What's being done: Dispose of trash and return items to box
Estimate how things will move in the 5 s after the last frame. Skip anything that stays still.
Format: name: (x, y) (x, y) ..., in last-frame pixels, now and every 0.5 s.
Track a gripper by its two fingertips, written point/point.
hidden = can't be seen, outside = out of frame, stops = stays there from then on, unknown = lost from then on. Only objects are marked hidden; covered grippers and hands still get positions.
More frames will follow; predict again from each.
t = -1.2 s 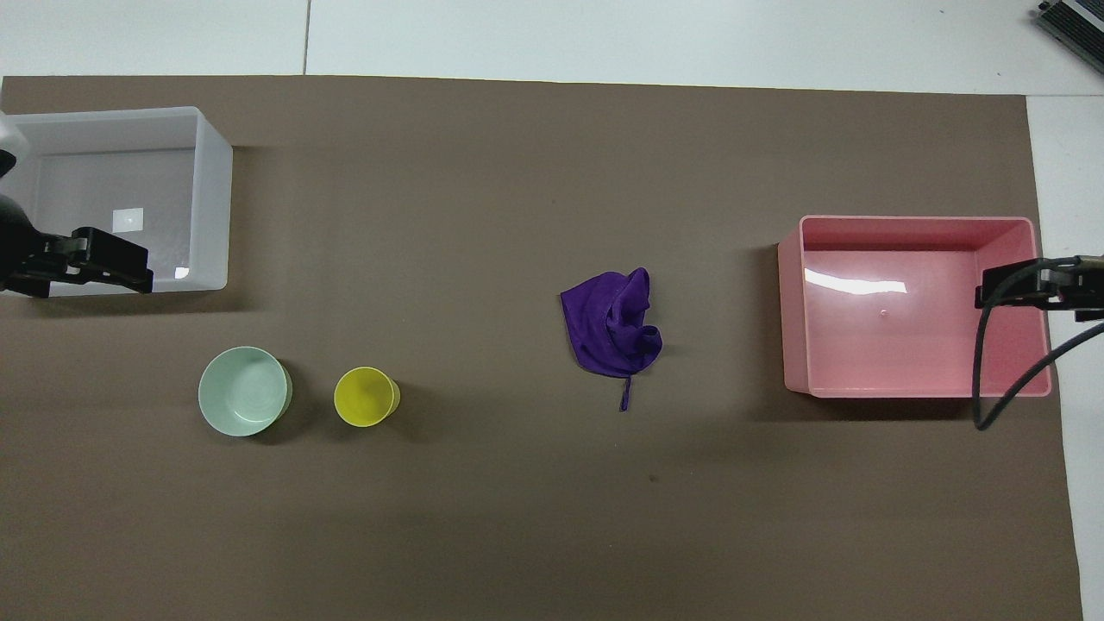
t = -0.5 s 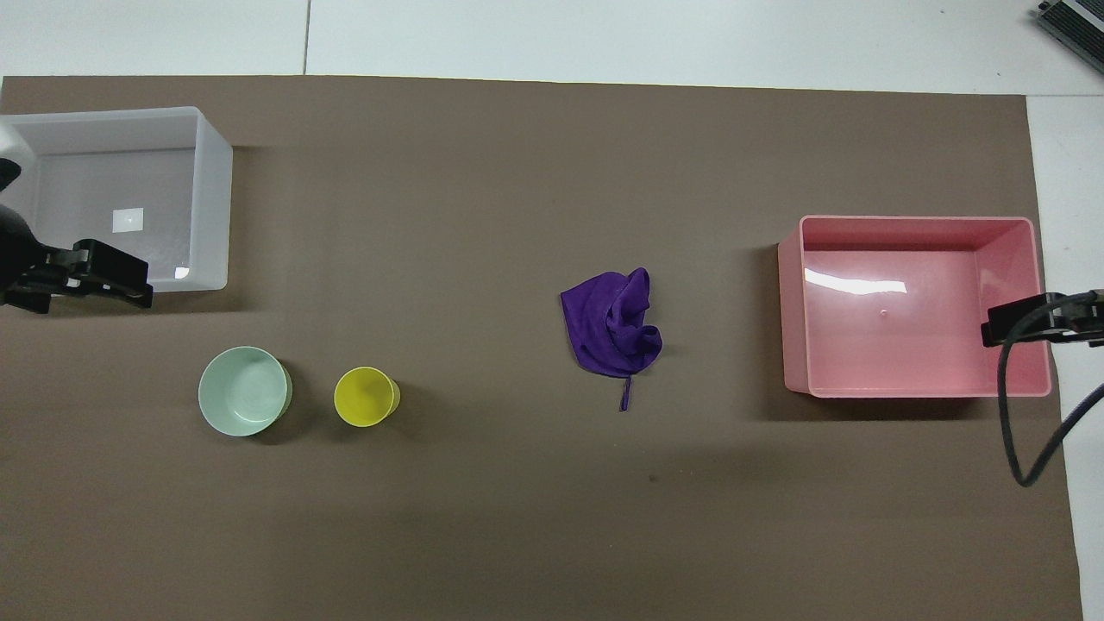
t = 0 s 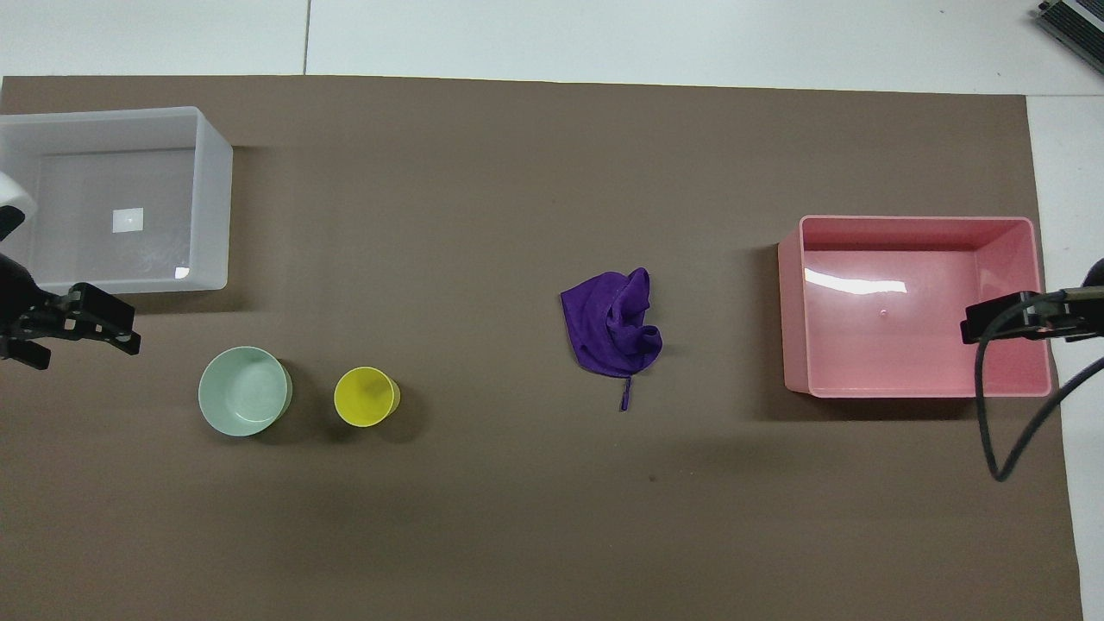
pale green bowl: (245, 392) (245, 392) (248, 396) (247, 405) (143, 352) (65, 262) (85, 211) (116, 211) (128, 218) hidden (126, 221)
purple cloth: (611, 324) (611, 324) (611, 324) (611, 324) (612, 324) (659, 316) (773, 310) (893, 316) (922, 322) (882, 325) (872, 326)
robot's left gripper: (129, 344)/(44, 358) (196, 373)/(128, 389) (230, 411)/(178, 423) (216, 417)/(214, 418) (101, 382)/(99, 383) (1, 275)/outside (31, 213)/(29, 214) (81, 233)/(78, 235) (50, 173)/(0, 193) (222, 241)/(151, 251) (357, 382)/(292, 375)
robot's right gripper: (1066, 329)/(970, 331) (951, 297)/(864, 300) (737, 249)/(667, 256) (646, 273)/(585, 284) (631, 295)/(604, 297) (660, 283)/(655, 283) (790, 274)/(784, 273) (918, 283)/(912, 283) (952, 303)/(946, 303) (893, 307)/(888, 307) (907, 293)/(866, 293)

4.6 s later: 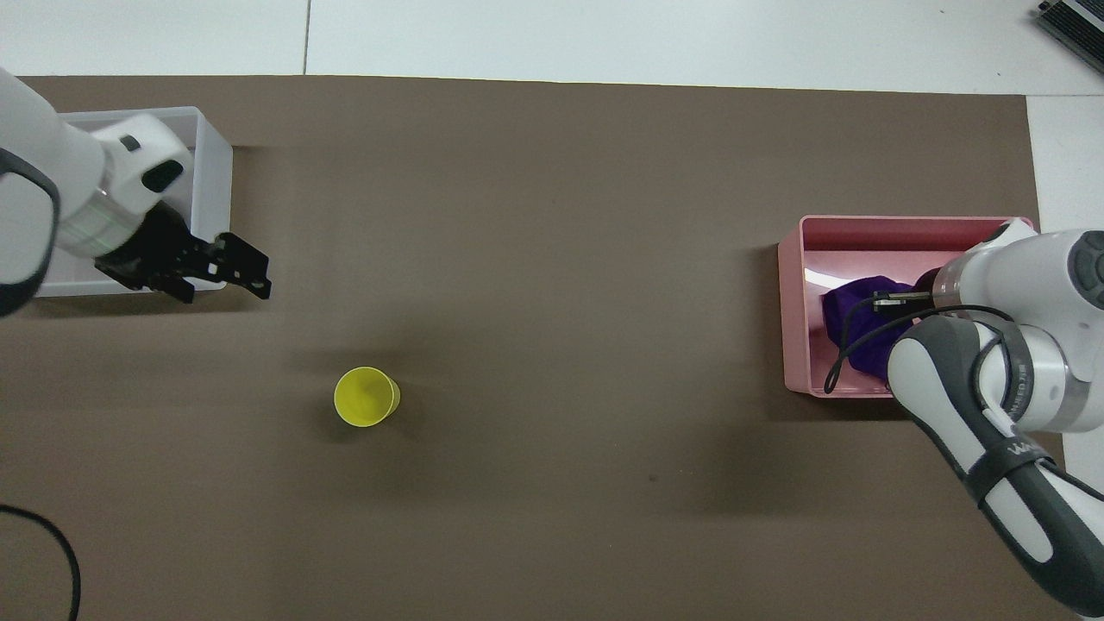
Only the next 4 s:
yellow cup: (366, 397) (366, 397) (363, 401) (312, 368) (137, 271) (97, 217) (109, 214) stops
robot's left gripper: (261, 286)/(189, 291) (368, 394)/(307, 388) (348, 401)/(333, 399) (308, 378)/(306, 378) (95, 285)/(93, 286) (50, 219)/(48, 220) (83, 218)/(75, 222) (52, 195)/outside (98, 239)/(6, 256)
robot's right gripper: (889, 306)/(884, 306) (911, 284)/(857, 284) (892, 280)/(822, 274) (1027, 309)/(938, 305) outside/(1027, 298) outside/(1011, 302) (1090, 303)/(992, 304) stops

